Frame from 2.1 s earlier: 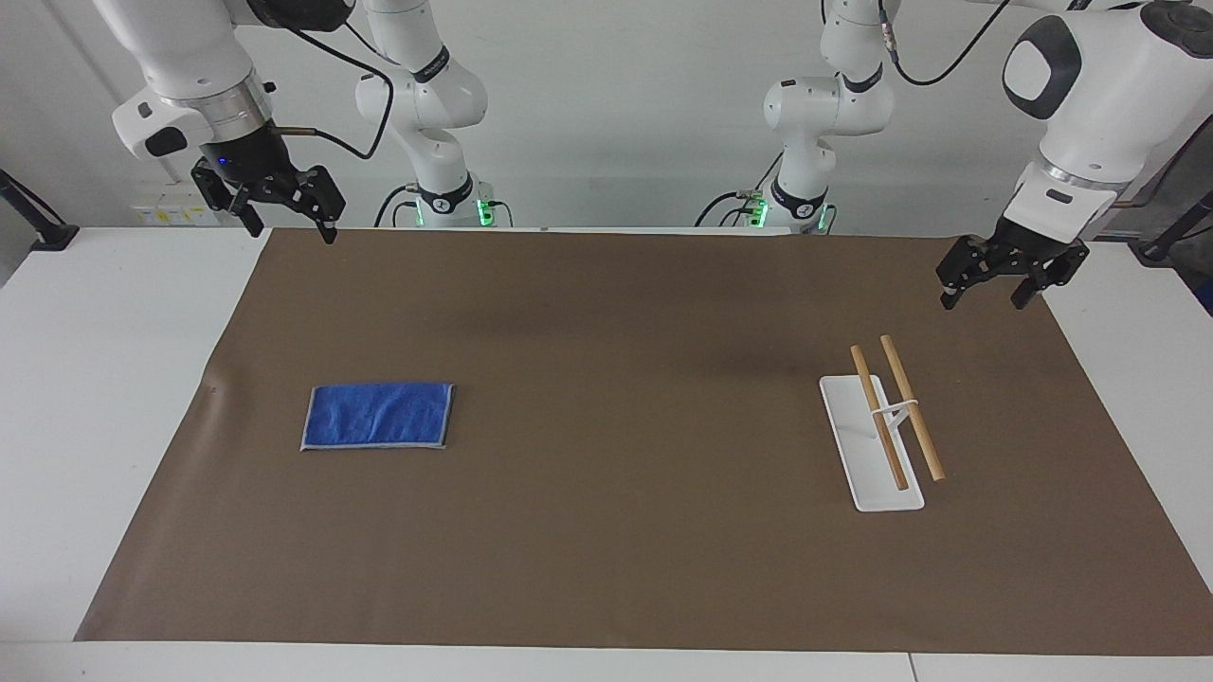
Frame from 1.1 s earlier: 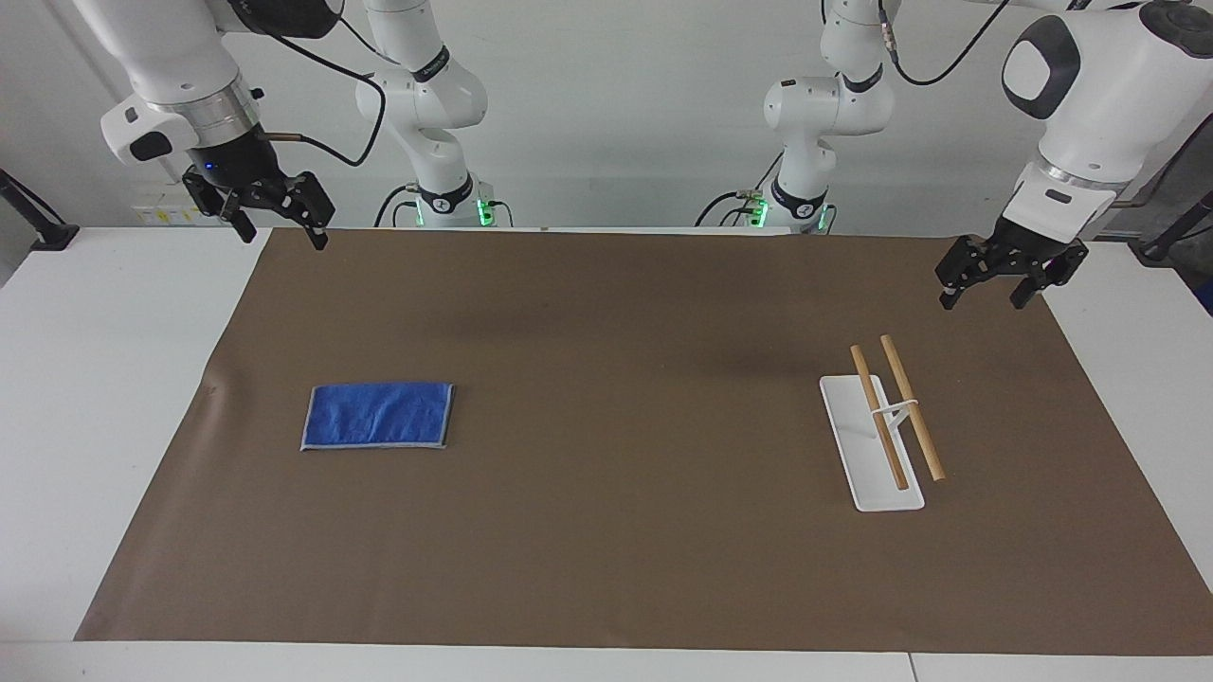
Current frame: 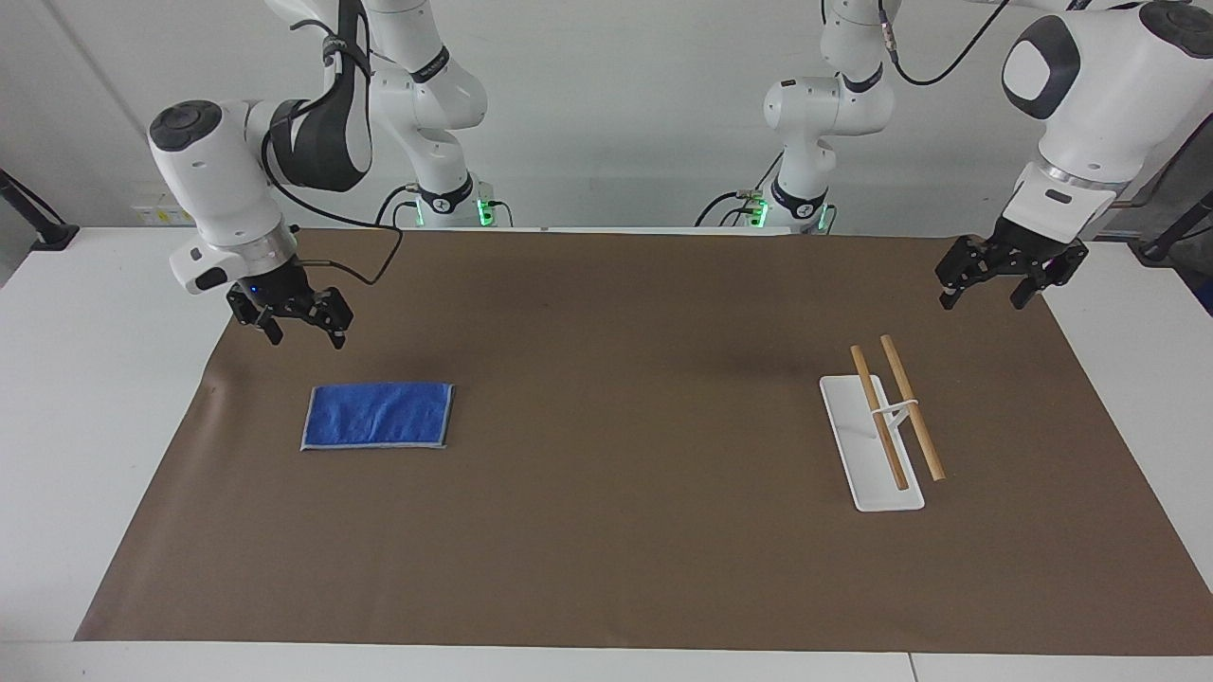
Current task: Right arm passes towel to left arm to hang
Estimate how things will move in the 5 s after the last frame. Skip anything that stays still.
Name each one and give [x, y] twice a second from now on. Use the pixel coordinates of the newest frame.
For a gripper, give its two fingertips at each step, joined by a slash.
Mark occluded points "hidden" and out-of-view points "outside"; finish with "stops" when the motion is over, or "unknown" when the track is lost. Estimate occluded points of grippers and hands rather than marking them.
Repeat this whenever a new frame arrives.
blue towel: [377, 415] [377, 415] [377, 415] [377, 416] [376, 420] [376, 421] [382, 416] [444, 377] [528, 340] [591, 313] [643, 318]
robot's left gripper: [949, 304]/[1015, 302] [949, 304]/[1015, 302] [949, 304]/[1015, 302] [949, 304]/[1015, 302] [949, 304]/[1015, 302] [947, 304]/[1012, 303] [923, 303]/[988, 305] [904, 301]/[968, 304] [875, 311]/[917, 301] [847, 335]/[852, 312] [770, 329]/[754, 303]
robot's right gripper: [281, 342]/[339, 346] [294, 391]/[349, 394] [321, 407]/[374, 408] [343, 418]/[394, 418] [355, 424]/[388, 424] [364, 427]/[372, 427] [358, 414]/[367, 414] [419, 370]/[428, 368] [502, 336]/[509, 334] [564, 308]/[570, 305] [624, 318]/[629, 316]

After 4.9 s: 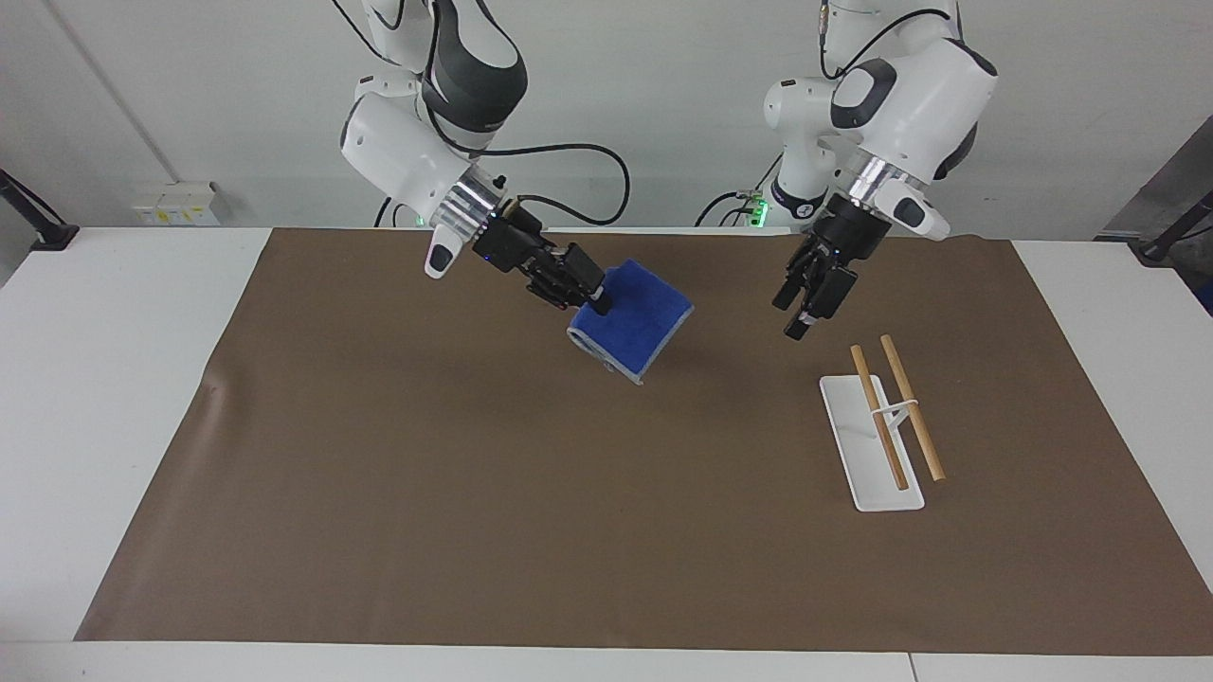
blue towel: [631, 318] [675, 318] [687, 315] [688, 314] [690, 324] [712, 353] [809, 384] [894, 404] [924, 407] [909, 413] [901, 407]
robot's left gripper: [791, 335]/[778, 308] [742, 320]/[728, 297] [714, 319]/[704, 301] [705, 318]/[705, 317] [707, 320]/[707, 320] [714, 350]/[714, 349] [832, 392]/[832, 391] [925, 405]/[925, 405] [974, 413]/[974, 413] [953, 415]/[953, 415] [945, 409]/[945, 409]
robot's right gripper: [608, 314]/[612, 312] [653, 315]/[658, 314] [664, 309]/[669, 307] [664, 308]/[670, 307] [661, 309]/[671, 306] [617, 309]/[650, 296] [523, 306]/[564, 298] [431, 284]/[482, 287] [388, 276]/[446, 283] [333, 271]/[397, 278] [312, 247]/[380, 256]

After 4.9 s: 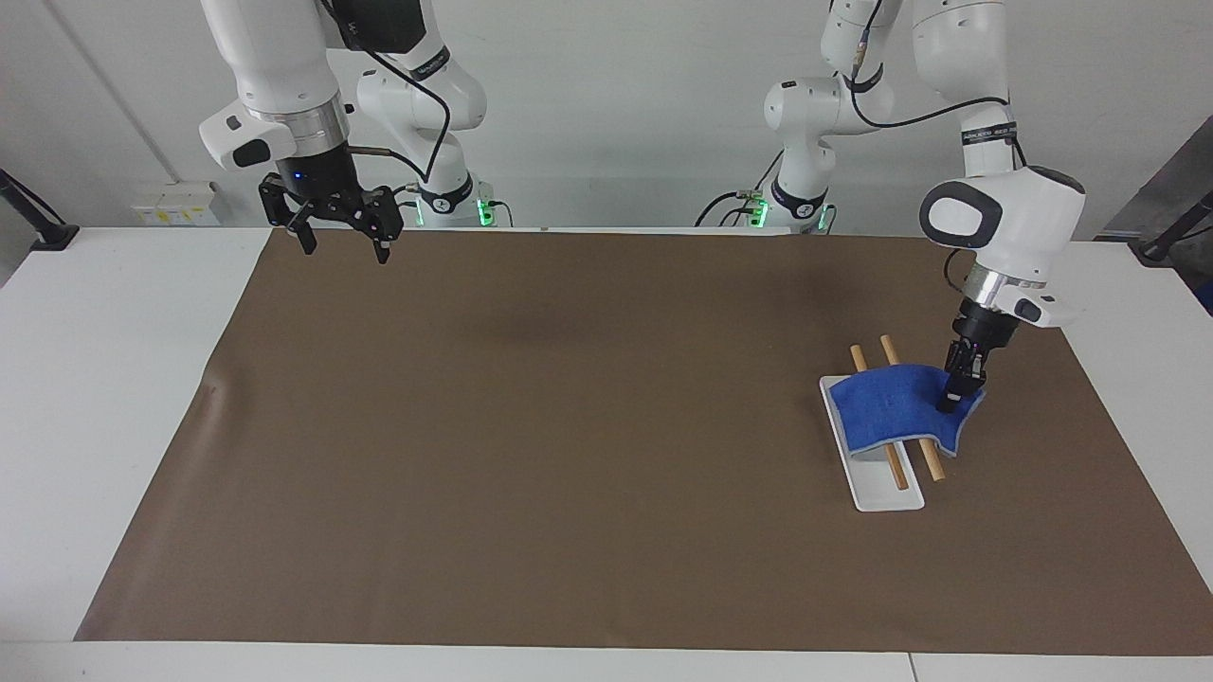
robot's left gripper: [947, 410]/[947, 409] [939, 412]/[936, 403] [933, 412]/[931, 394] [944, 400]/[952, 382] [973, 385]/[986, 367] [1004, 333]/[1020, 317] [1009, 280]/[1033, 264] [1008, 254]/[1044, 247] [971, 273]/[1006, 268] [924, 276]/[961, 274] [915, 274]/[963, 272]
robot's right gripper: [314, 250]/[382, 258] [295, 232]/[362, 242] [299, 240]/[366, 248] [289, 243]/[357, 248] stops

